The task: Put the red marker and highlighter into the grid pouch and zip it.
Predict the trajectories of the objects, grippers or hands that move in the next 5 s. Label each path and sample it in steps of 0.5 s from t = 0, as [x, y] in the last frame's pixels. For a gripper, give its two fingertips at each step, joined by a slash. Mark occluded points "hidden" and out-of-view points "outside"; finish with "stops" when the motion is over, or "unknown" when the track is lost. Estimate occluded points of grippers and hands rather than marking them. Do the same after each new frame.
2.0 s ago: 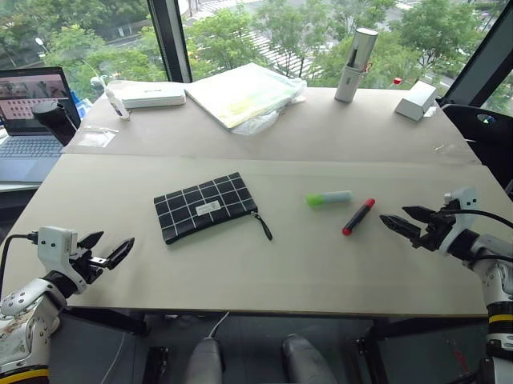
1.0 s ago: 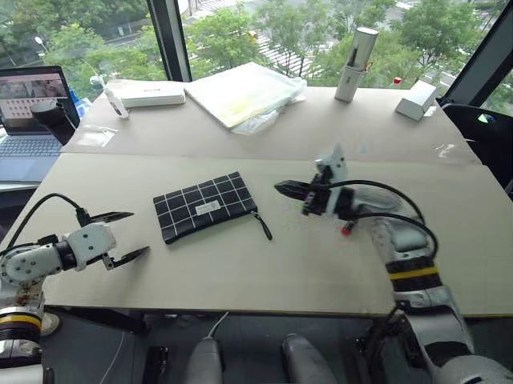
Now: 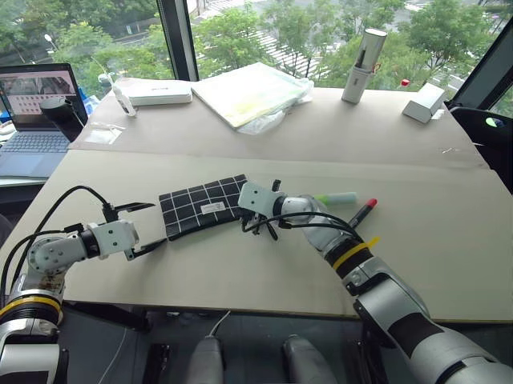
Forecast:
black grid pouch: [210, 208] [209, 206] [208, 204] [207, 202] [210, 193] [213, 189] [215, 189] [218, 188] [230, 188] [237, 183] [238, 184]
left gripper: [155, 205]/[167, 238] [169, 208]/[177, 234] [181, 213]/[187, 227] [193, 217]/[196, 221] [198, 208]/[201, 212] [199, 204]/[201, 207] [200, 203]/[202, 206] [203, 200]/[205, 204] [216, 201]/[218, 204] [223, 195]/[225, 198] [224, 197]/[227, 200]
right gripper: [240, 208]/[237, 212] [245, 197]/[238, 203] [251, 182]/[239, 192] [257, 166]/[240, 180] [267, 167]/[252, 179] [267, 187]/[253, 196] [250, 196]/[246, 200] [213, 206]/[210, 209] [265, 214]/[255, 226] [348, 209]/[326, 217] [363, 206]/[338, 208]

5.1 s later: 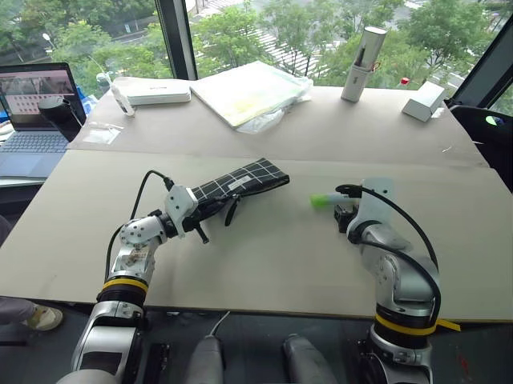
red and black marker: hidden [357, 214] [360, 216] hidden [375, 215] [302, 189] [296, 190] [298, 180] [296, 183] hidden hidden
left gripper: [224, 198]/[227, 201] [220, 199]/[222, 202] [217, 198]/[220, 202] [218, 194]/[220, 198] [216, 194]/[219, 198] [214, 192]/[216, 195] [218, 193]/[220, 196] [220, 193]/[222, 197] [220, 193]/[222, 196] [222, 194]/[224, 197] [222, 196]/[224, 200]
right gripper: [363, 206]/[337, 206] [362, 207]/[340, 207] [363, 214]/[353, 214] [371, 218]/[362, 217] [379, 214]/[371, 214] [306, 189]/[305, 194] [302, 186]/[299, 195] [304, 175]/[301, 185] [300, 178]/[298, 187] [298, 178]/[293, 190] [315, 176]/[306, 191]

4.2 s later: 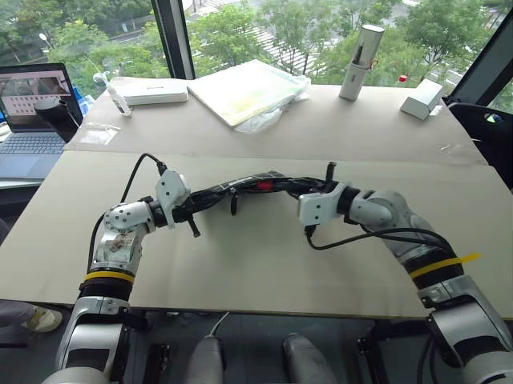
green highlighter: hidden hidden hidden [329, 198] [330, 199] [331, 201] [332, 205] [318, 207] [312, 213] [314, 213] [320, 206]
right gripper: [288, 179]/[285, 190] [305, 177]/[298, 191] [322, 175]/[311, 192] [334, 182]/[321, 202] [324, 187]/[316, 207] [317, 191]/[313, 210] [319, 197]/[315, 210] [306, 196]/[300, 208] [304, 200]/[296, 214] [331, 191]/[318, 210] [341, 190]/[328, 208]

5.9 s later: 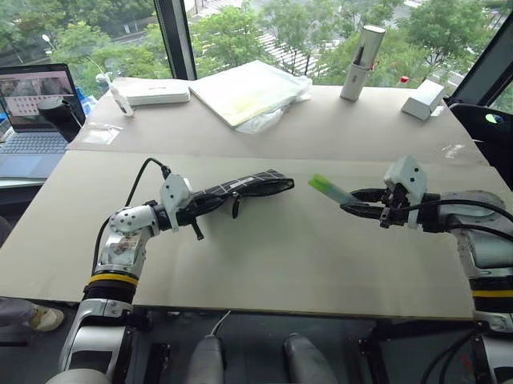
black grid pouch: [241, 188] [245, 189] [247, 189] [248, 189] [247, 191] [247, 191] [249, 191] [249, 191] [250, 191] [250, 191] [267, 201]
green highlighter: [333, 192] [308, 194] [280, 195] [264, 196] hidden hidden hidden hidden hidden hidden hidden
left gripper: [223, 197]/[224, 200] [228, 198]/[229, 201] [229, 199]/[231, 203] [230, 201]/[232, 204] [230, 202]/[231, 205] [230, 203]/[231, 206] [230, 203]/[232, 206] [231, 202]/[233, 206] [232, 203]/[234, 206] [232, 203]/[234, 206] [246, 208]/[248, 212]
right gripper: [349, 194]/[340, 206] [321, 193]/[314, 206] [293, 192]/[288, 204] [266, 192]/[262, 202] [269, 188]/[265, 204] [284, 188]/[278, 210] [250, 203]/[240, 218] [237, 211]/[230, 218] [269, 203]/[267, 207] [305, 195]/[297, 203] [331, 216]/[319, 232]

